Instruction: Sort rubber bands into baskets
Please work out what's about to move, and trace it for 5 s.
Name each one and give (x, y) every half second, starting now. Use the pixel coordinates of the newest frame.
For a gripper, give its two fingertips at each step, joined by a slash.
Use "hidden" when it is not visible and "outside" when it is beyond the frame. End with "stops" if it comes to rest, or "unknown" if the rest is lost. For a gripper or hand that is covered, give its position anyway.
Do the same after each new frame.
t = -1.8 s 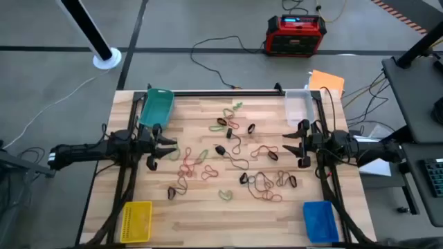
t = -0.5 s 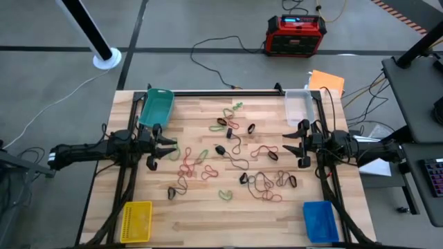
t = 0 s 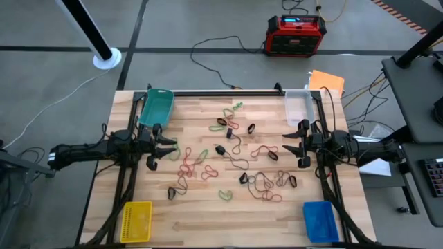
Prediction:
robot's left gripper: (177, 144)/(176, 149) (177, 144)/(176, 149) (177, 144)/(176, 149) (174, 139)/(173, 144) (172, 132)/(171, 137) (182, 141)/(182, 144) (179, 155)/(180, 157) (177, 160)/(179, 163) (174, 155)/(179, 159) (173, 153)/(178, 158) (176, 156)/(177, 157)
robot's right gripper: (281, 147)/(281, 139) (281, 147)/(281, 139) (281, 147)/(281, 139) (281, 147)/(281, 138) (282, 142)/(282, 135) (285, 135)/(285, 128) (278, 134)/(279, 127) stops

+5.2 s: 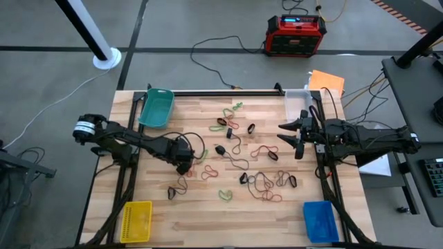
robot's left gripper: (177, 157)/(177, 157) (181, 158)/(181, 158) (173, 156)/(176, 159) (176, 158)/(176, 159) (185, 158)/(185, 158) (176, 154)/(178, 157) (173, 154)/(177, 158) (177, 158)/(177, 158) (185, 169)/(185, 169) (183, 180)/(183, 180) (159, 204)/(159, 204)

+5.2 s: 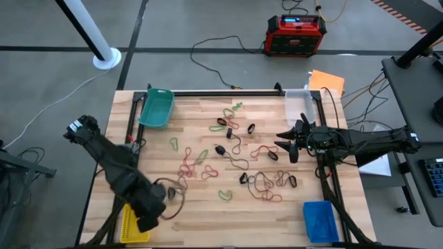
robot's left gripper: (140, 216)/(140, 216) (134, 222)/(134, 222) (133, 215)/(135, 219) (186, 190)/(186, 196) (202, 162)/(201, 165) (194, 143)/(194, 146) (192, 144)/(192, 147) (192, 144)/(192, 148) (193, 143)/(193, 147) (195, 142)/(195, 146) (197, 141)/(197, 144)
robot's right gripper: (274, 143)/(276, 137) (273, 143)/(275, 137) (273, 143)/(275, 137) (274, 135)/(277, 129) (272, 124)/(276, 119) (262, 124)/(266, 118) (250, 132)/(252, 125) (248, 134)/(250, 127) (248, 131)/(248, 131) (263, 114)/(263, 114) (292, 98)/(292, 98)

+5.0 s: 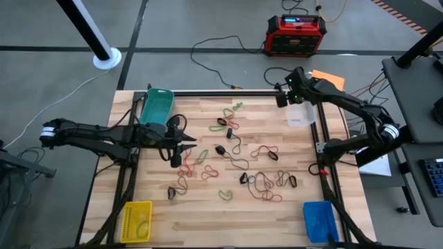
red rubber band: (186, 170) (186, 170) (186, 170) (186, 170) (186, 170) (186, 170) (187, 168) (190, 164) (193, 159) (188, 148) (177, 132)
robot's left gripper: (197, 141)/(197, 144) (196, 141)/(197, 145) (196, 141)/(197, 144) (195, 143)/(196, 146) (196, 160)/(196, 163) (193, 160)/(196, 168) (192, 160)/(195, 168) (195, 165)/(195, 165) (197, 157)/(197, 157) (189, 134)/(189, 134) (173, 114)/(173, 114)
robot's right gripper: (290, 98)/(291, 98) (293, 101)/(295, 100) (290, 98)/(296, 97) (267, 116)/(271, 112) (254, 138)/(257, 132) (253, 142)/(256, 135) (253, 141)/(257, 134) (253, 141)/(256, 133) (249, 142)/(252, 135) stops

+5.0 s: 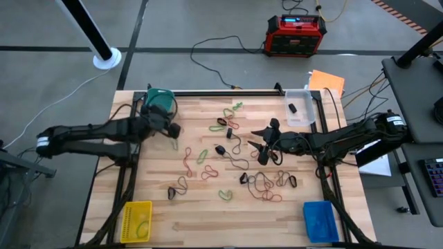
red rubber band: (176, 131) hidden hidden hidden (162, 108) stops
robot's left gripper: (172, 113)/(172, 113) (160, 100)/(160, 100) (152, 92)/(152, 92) (157, 98)/(157, 98) (156, 101)/(156, 101) (161, 103)/(166, 106) (177, 148)/(180, 153) (171, 185)/(173, 189) (171, 181)/(174, 186) (176, 183)/(178, 188) (177, 181)/(179, 190)
robot's right gripper: (248, 141)/(250, 133) (248, 139)/(251, 131) (249, 135)/(252, 128) (251, 137)/(255, 130) (252, 137)/(256, 130) (252, 137)/(255, 130) (251, 137)/(254, 131) (249, 137)/(252, 130) (247, 134)/(250, 127) (247, 130)/(250, 123) (252, 135)/(255, 127)

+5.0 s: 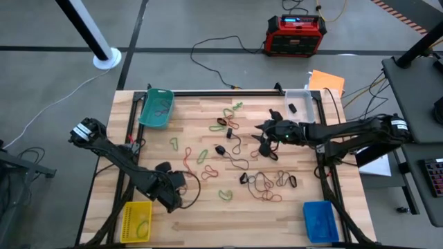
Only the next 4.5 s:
thin dark rubber band: (181, 185) (181, 185) (181, 185) (181, 185) (181, 184) (185, 176) (195, 171) (206, 165) (213, 162) (212, 160)
robot's left gripper: (177, 181)/(179, 190) (174, 178)/(176, 186) (177, 180)/(178, 189) (177, 183)/(178, 189) (179, 184)/(179, 184) (187, 169)/(187, 169) (191, 150)/(191, 150) (206, 152)/(206, 152) (208, 159)/(208, 159) (209, 156)/(209, 156)
robot's right gripper: (252, 135)/(255, 127) (254, 132)/(257, 125) (254, 133)/(257, 126) (254, 134)/(257, 127) (254, 134)/(257, 127) (252, 132)/(255, 125) (235, 140)/(236, 132) (223, 150)/(222, 141) (224, 153)/(223, 144) (222, 156)/(221, 145)

